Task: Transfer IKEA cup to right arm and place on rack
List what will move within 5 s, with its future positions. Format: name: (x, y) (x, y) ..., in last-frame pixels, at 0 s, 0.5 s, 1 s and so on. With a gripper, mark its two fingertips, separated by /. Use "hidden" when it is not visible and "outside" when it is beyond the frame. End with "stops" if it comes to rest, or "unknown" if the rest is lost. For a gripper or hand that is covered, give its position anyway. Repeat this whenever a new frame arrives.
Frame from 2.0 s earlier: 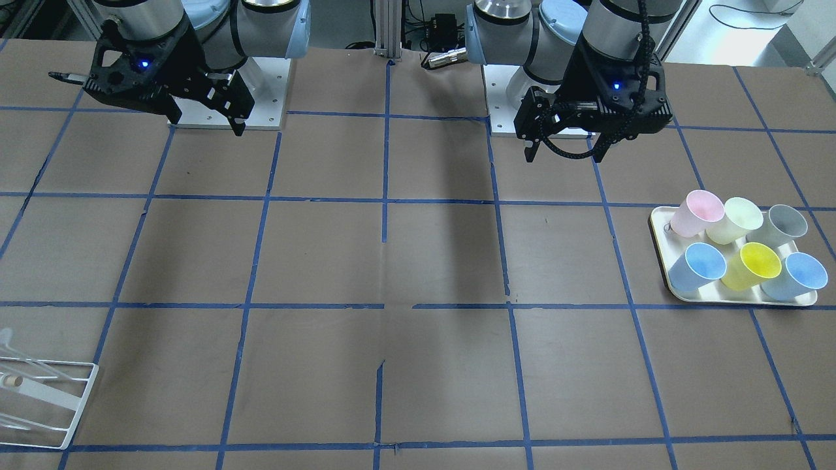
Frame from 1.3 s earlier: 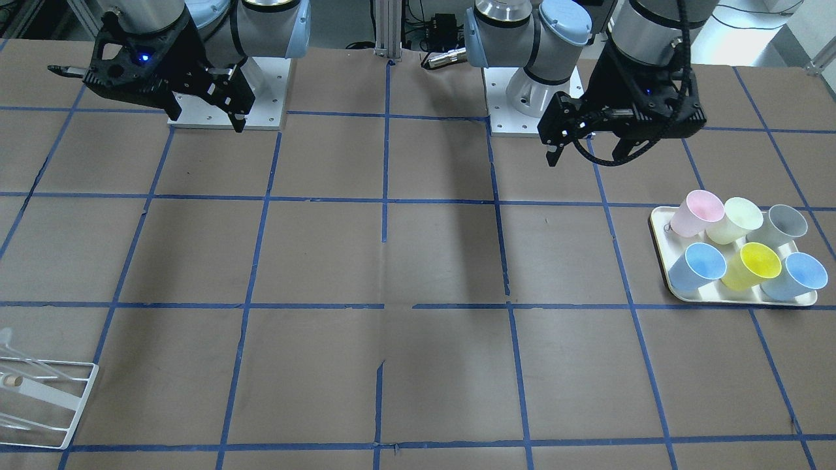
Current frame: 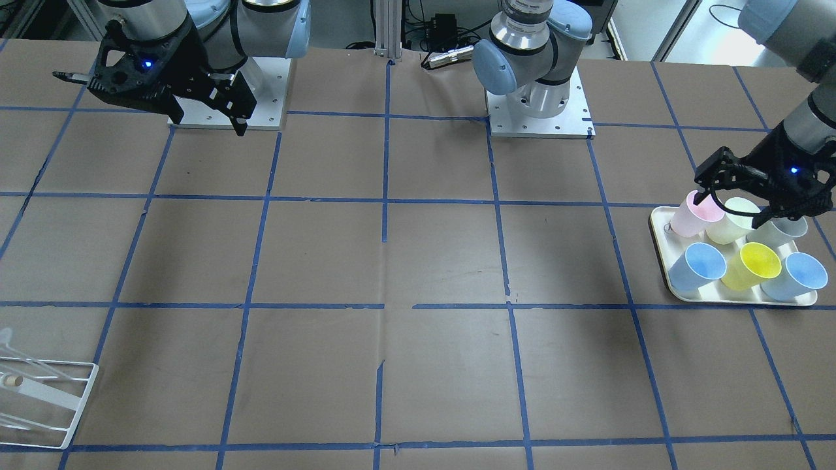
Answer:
light blue cup: (696, 268) (696, 268) (696, 268) (696, 268) (696, 268) (696, 268) (689, 253) (682, 237) (667, 220) (608, 194) (550, 168)
robot's left gripper: (750, 224)/(696, 203) (758, 243)/(708, 222) (756, 260)/(709, 238) (746, 271)/(702, 249) (735, 277)/(697, 257) (722, 278)/(698, 265) (712, 274)/(711, 273) (719, 263)/(718, 262) (683, 229)/(682, 228) (616, 195)/(615, 195) (557, 174)/(556, 173)
robot's right gripper: (240, 132)/(183, 121) (242, 132)/(185, 121) (242, 132)/(185, 122) (243, 132)/(186, 122) (244, 134)/(187, 123) (244, 135)/(188, 125) (244, 137)/(187, 126) (275, 140)/(224, 137) (303, 132)/(267, 148) (304, 118)/(299, 147) (301, 107)/(314, 141)

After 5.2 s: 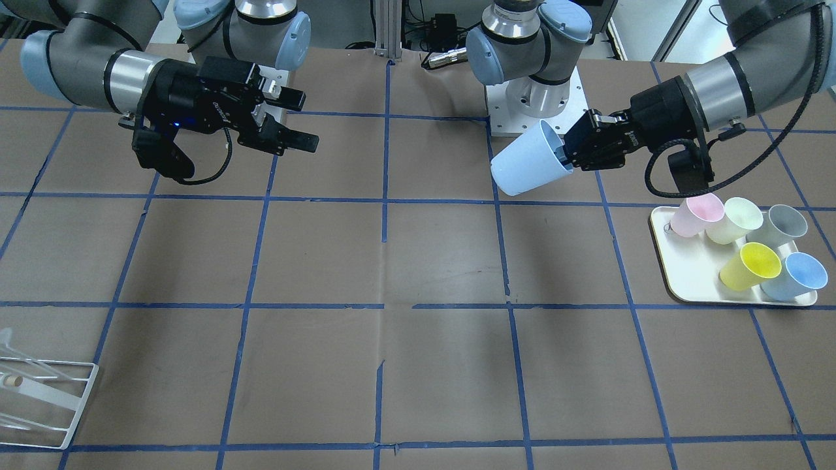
light blue cup: (529, 159) (494, 142) (459, 125) (426, 109) (400, 98) (385, 89) (373, 82) (368, 78) stops
robot's left gripper: (540, 168)/(539, 168) (506, 149)/(506, 149) (462, 138)/(462, 137) (425, 123)/(425, 122) (404, 112)/(404, 112) (389, 102)/(388, 101) (375, 92)/(375, 91) stops
robot's right gripper: (303, 105)/(316, 143) (317, 115)/(326, 160) (328, 112)/(339, 155) (341, 105)/(352, 146) (344, 97)/(357, 136) (351, 92)/(363, 127) (363, 86)/(374, 117) (362, 73)/(374, 103) stops

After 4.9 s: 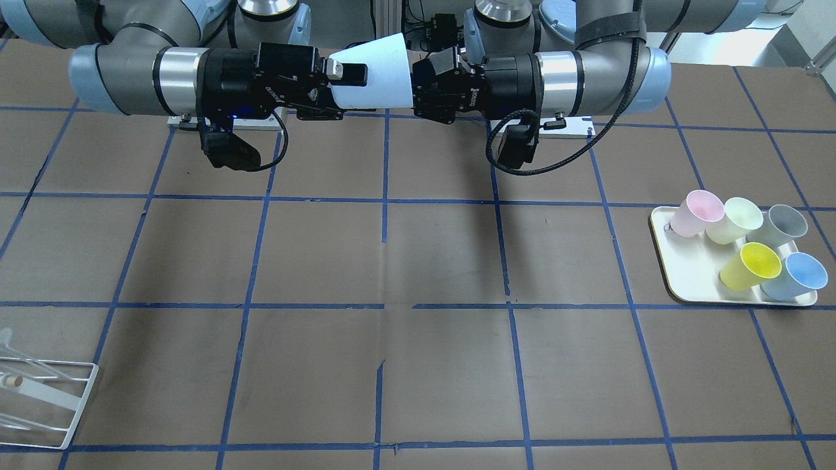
light blue cup: (372, 74) (363, 79) (353, 85) (326, 122) (299, 160) (273, 197) (194, 216) (114, 235) (68, 264) (34, 297) (8, 326)
robot's left gripper: (375, 95)/(374, 89) (380, 99)/(377, 81) (415, 112)/(411, 81) (495, 148)/(471, 125) (539, 168)/(488, 162) (566, 177)/(506, 177) (587, 180)/(525, 181) stops
robot's right gripper: (366, 76)/(375, 99) (363, 77)/(373, 100) (343, 85)/(356, 108) (315, 95)/(333, 116) (314, 156)/(312, 170) (276, 203)/(259, 204) (217, 212)/(184, 211) (137, 233)/(94, 234) (69, 270)/(20, 274) (24, 302)/outside (16, 322)/outside

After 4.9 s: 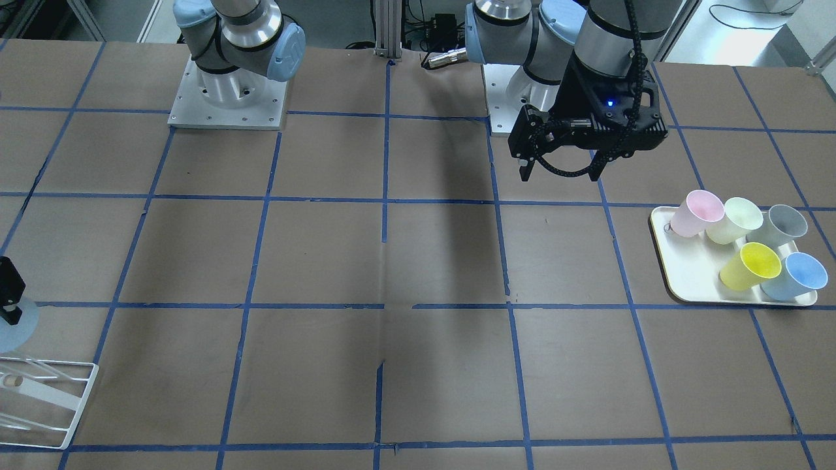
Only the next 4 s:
light blue cup: (7, 322) (11, 338) (15, 344) stops
robot's right gripper: (16, 319)/outside (20, 334)/outside (28, 340)/outside (39, 342)/outside (39, 340)/outside (37, 296)/outside (103, 222)/(38, 221) (198, 168)/(136, 162) (225, 136)/(165, 130)

